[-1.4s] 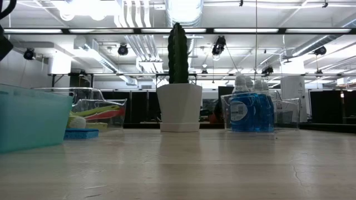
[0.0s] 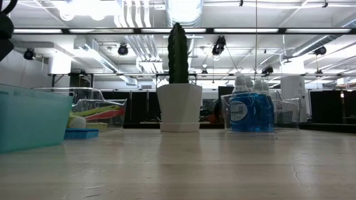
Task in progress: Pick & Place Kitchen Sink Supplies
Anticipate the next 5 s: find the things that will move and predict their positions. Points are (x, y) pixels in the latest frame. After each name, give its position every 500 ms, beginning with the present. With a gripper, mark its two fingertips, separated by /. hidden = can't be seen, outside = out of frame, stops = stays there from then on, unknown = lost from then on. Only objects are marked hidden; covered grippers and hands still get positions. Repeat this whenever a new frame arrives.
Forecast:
robot's left gripper: outside outside outside (73, 21)/(82, 10) (116, 22)/(122, 12) (110, 68)/(116, 60) (93, 95)/(91, 92) (87, 120)/(83, 121) (95, 115)/(92, 116) (85, 117)/(80, 118) (85, 128)/(79, 128)

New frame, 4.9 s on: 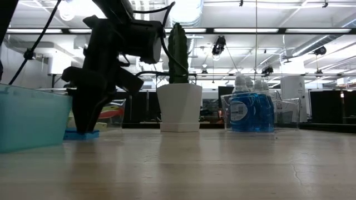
blue sponge: (80, 134) (79, 133) (93, 120) (126, 39) hidden hidden hidden hidden hidden hidden hidden
robot's left gripper: (86, 126)/(81, 126) (83, 130)/(81, 130) (104, 109)/(104, 109) (142, 22)/(142, 22) outside outside outside outside outside outside outside

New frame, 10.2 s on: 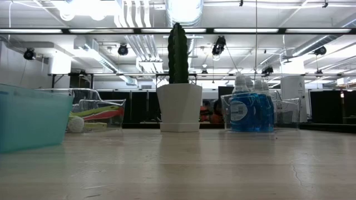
robot's left gripper: outside outside outside outside outside outside outside outside outside outside (83, 11)/(83, 11)
robot's right gripper: outside outside outside outside outside outside outside outside outside outside (210, 1)/(210, 1)

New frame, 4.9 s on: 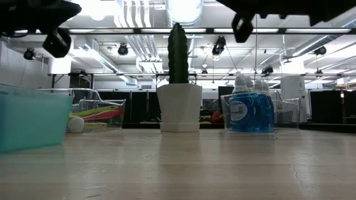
robot's left gripper: (79, 10)/(79, 10) (91, 26)/(91, 26) (82, 25)/(82, 25) (82, 28)/(82, 28) (85, 37)/(85, 37) (85, 51)/(85, 51) stops
robot's right gripper: outside (236, 16)/(236, 16) (260, 16)/(260, 16) (269, 28)/(269, 28) (276, 36)/(276, 36) (278, 42)/(278, 42) stops

